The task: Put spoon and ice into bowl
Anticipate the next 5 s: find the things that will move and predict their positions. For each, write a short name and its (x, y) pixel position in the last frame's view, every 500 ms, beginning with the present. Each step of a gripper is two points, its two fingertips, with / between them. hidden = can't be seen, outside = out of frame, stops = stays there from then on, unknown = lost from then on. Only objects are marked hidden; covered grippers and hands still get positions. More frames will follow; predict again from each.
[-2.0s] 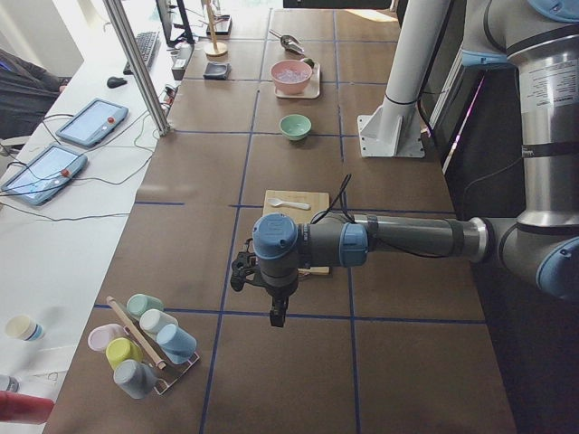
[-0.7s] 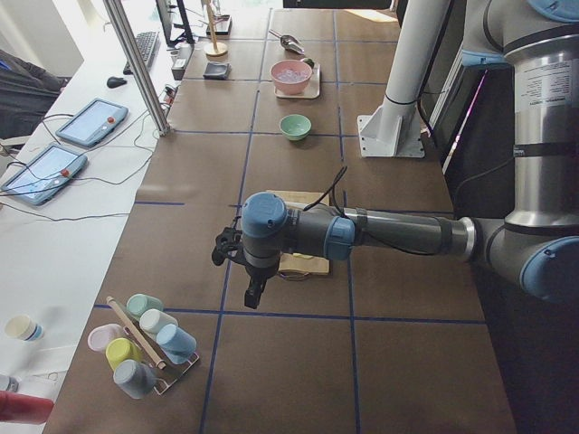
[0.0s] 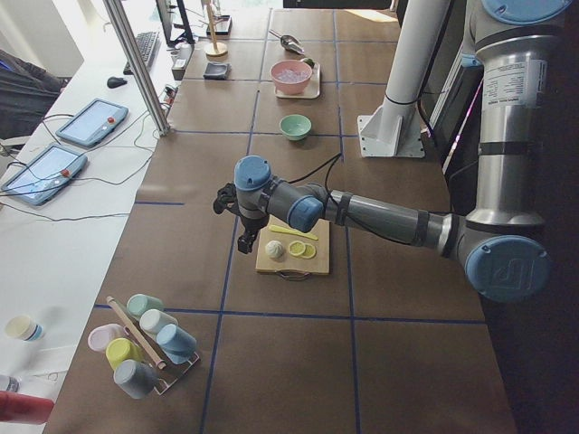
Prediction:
white spoon: hidden hidden hidden (289, 203) (289, 203) (289, 198) (288, 191) (285, 165) (290, 153) (296, 142) (301, 131)
robot's left gripper: (249, 252)/(263, 228) (261, 234)/(270, 212) (275, 217)/(282, 197) (284, 211)/(290, 193) (287, 211)/(291, 198) (289, 206)/(290, 202) (288, 195)/(289, 192) (289, 155)/(290, 152) (295, 128)/(296, 125) (301, 126)/(303, 122) (296, 132)/(304, 117)

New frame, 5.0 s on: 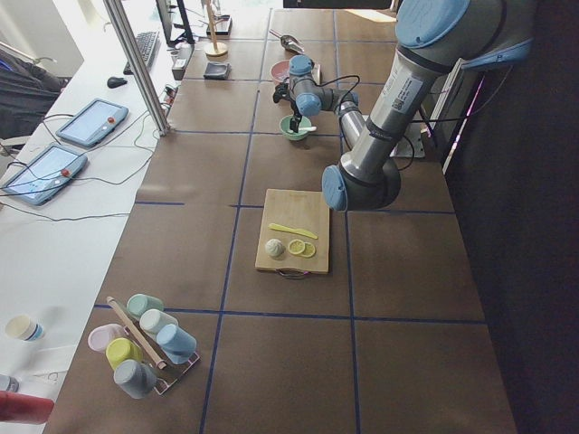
robot's left gripper: (296, 133)/(303, 117) (282, 148)/(293, 134) (269, 182)/(279, 166) (258, 235)/(271, 213) (266, 302)/(277, 273) (271, 303)/(281, 272) stops
robot's right gripper: (304, 10)/(304, 3) (304, 11)/(304, 3) (304, 11)/(304, 4) (304, 11)/(303, 4) (303, 11)/(302, 4) (297, 16)/(295, 9) (291, 30)/(292, 23) (286, 51)/(290, 43) (286, 69)/(292, 60) (291, 79)/(295, 71) (292, 80)/(296, 72)

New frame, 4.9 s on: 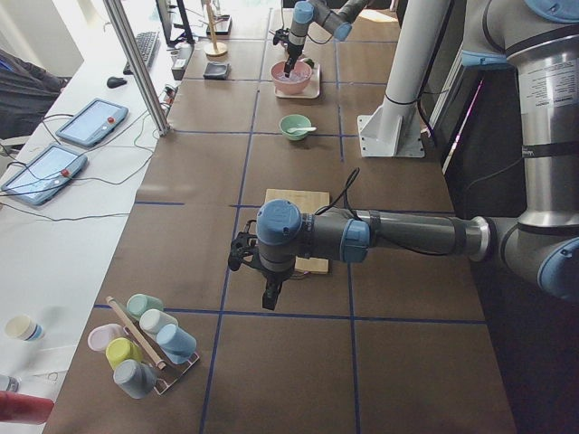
clear ice cube: (288, 76) (288, 76) (287, 78) (285, 80) (285, 87) (287, 102) (289, 116) (291, 123) (293, 126) (293, 130) (293, 131)
robot's right gripper: (292, 80)/(296, 72) (292, 80)/(295, 74) (292, 79)/(293, 76) (288, 81)/(289, 78) (288, 94)/(289, 91) (288, 116)/(289, 113) (293, 124)/(295, 121) (295, 126)/(297, 123) (297, 128)/(299, 125) (295, 130)/(301, 121) (292, 128)/(300, 117)

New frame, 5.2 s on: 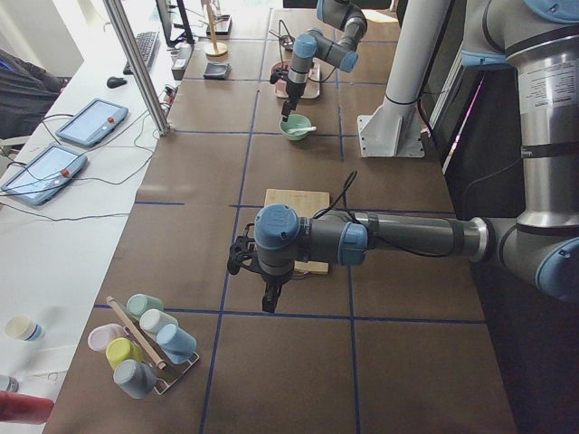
robot's right gripper: (289, 124)/(296, 114) (270, 97)/(276, 86) (256, 58)/(258, 48) (260, 25)/(259, 16) (281, 13)/(281, 4) (293, 12)/(293, 4) stops

